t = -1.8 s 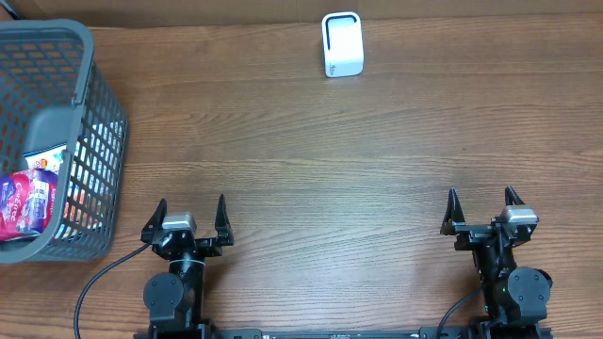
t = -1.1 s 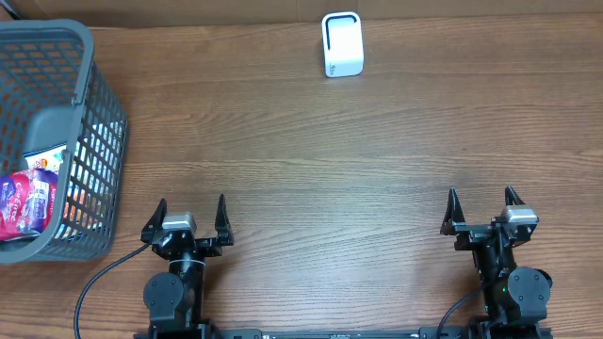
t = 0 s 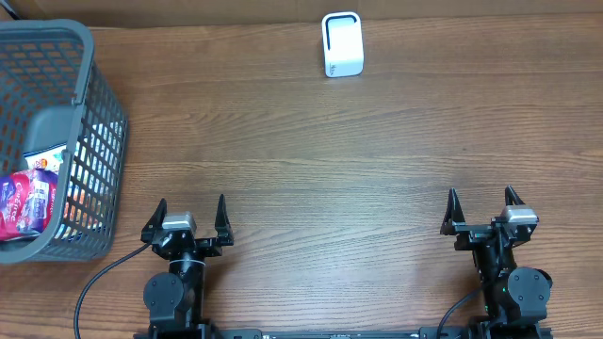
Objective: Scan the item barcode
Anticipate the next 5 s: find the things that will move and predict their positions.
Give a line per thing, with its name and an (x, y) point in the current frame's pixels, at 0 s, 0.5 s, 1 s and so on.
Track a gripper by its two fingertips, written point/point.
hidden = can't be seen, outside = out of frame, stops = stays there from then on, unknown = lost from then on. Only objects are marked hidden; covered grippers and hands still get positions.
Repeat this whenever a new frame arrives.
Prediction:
robot's left gripper: (166, 201)/(216, 197) (166, 201)/(216, 197) (166, 201)/(216, 197) (167, 201)/(216, 197) (166, 201)/(216, 197) (176, 197)/(224, 196) (207, 185)/(255, 211) (184, 170)/(242, 196) (185, 125)/(237, 135) outside/(47, 37) outside

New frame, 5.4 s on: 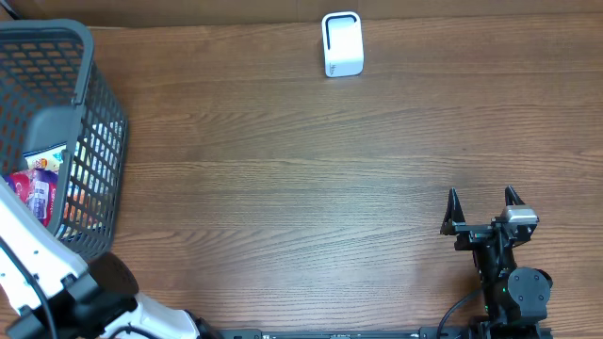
robot's left gripper: outside outside/(27, 140) (10, 194)/(48, 167) (15, 194)/(46, 167) (18, 196)/(48, 171) (18, 185)/(41, 162) (59, 158)/(59, 158) (43, 201)/(43, 201) (19, 242)/(19, 242) (30, 253)/(30, 253) (53, 240)/(53, 240)

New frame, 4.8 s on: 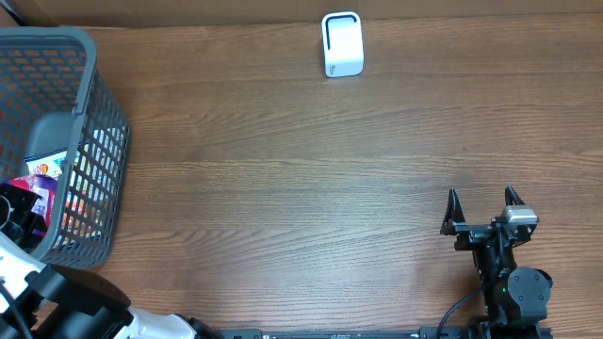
grey plastic basket: (51, 148) (51, 148) (50, 151) (52, 155) (52, 155) (52, 155) (53, 156) (57, 157) stops
pink and purple Carefree pack: (26, 208) (26, 208) (28, 211) (35, 218) (36, 218) (36, 218) (38, 219) (43, 220) stops
small orange packet: (74, 208) (74, 208) (75, 210) (82, 216) (82, 216) (82, 216) (84, 216) (88, 217) stops
flat white and yellow printed packet: (57, 197) (57, 197) (58, 200) (64, 205) (64, 205) (64, 205) (66, 206) (71, 207) stops
robot's left gripper: (45, 238)/(45, 238) (50, 236)/(50, 236) (55, 238)/(55, 238) (67, 242)/(67, 242) (47, 216)/(47, 215) (72, 141)/(72, 141) (85, 142)/(85, 142) (92, 141)/(92, 141) (76, 147)/(76, 147) (11, 202)/(27, 179) (35, 223)/(56, 196)

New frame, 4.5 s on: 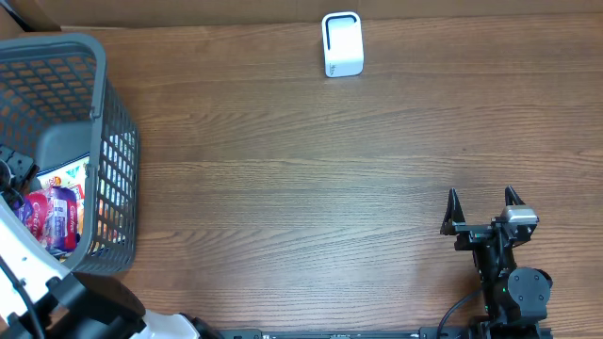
pink and purple Carefree pack: (46, 220) (45, 222) (45, 223) (42, 218) (26, 123) (76, 116) (172, 169) (267, 221) (305, 242) (305, 244) (298, 202)
robot's left gripper: (11, 202)/(27, 179) (35, 223)/(56, 196) (60, 226)/(69, 217) (58, 210)/(58, 210) (7, 125)/(7, 125) (120, 61)/(120, 61) (242, 71)/(242, 71) (301, 151)/(325, 151) (329, 249)/(329, 249) (318, 272)/(318, 273) (305, 226)/(305, 226)

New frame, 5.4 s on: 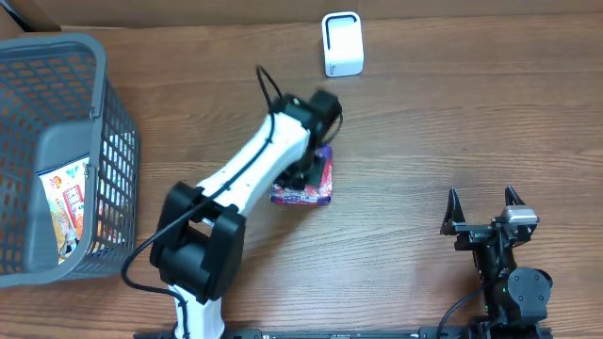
small orange packet: (90, 218) (90, 218) (90, 218) (90, 218) hidden hidden hidden hidden (69, 181) (66, 114) (155, 89)
robot's left gripper: (292, 188)/(292, 188) (247, 90)/(279, 90) outside/(52, 78) outside/(34, 141) (52, 197)/(81, 163) (70, 211)/(93, 187) (77, 222)/(102, 198) (94, 216)/(95, 215) (68, 171)/(68, 170) (22, 98)/(22, 98) (170, 72)/(171, 72)

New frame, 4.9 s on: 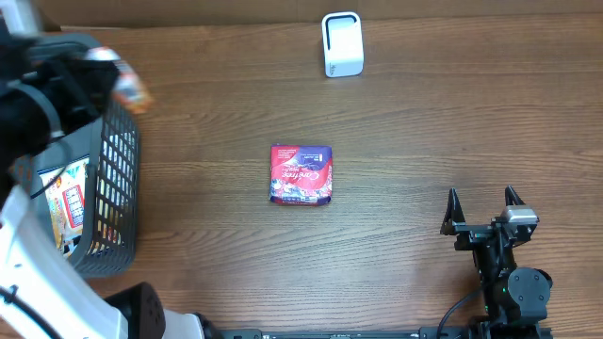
small orange packet: (125, 82) (272, 120) (334, 147) (357, 147) (372, 142) stops
robot's left gripper: (126, 72)/(126, 72) (310, 104)/(311, 104) (341, 140)/(344, 141) (335, 144)/(349, 147) (315, 118)/(344, 120) (76, 85)/(133, 55) outside/(28, 122) (32, 186)/(59, 147) (44, 193)/(77, 157) (47, 202)/(82, 165) (54, 215)/(91, 179)

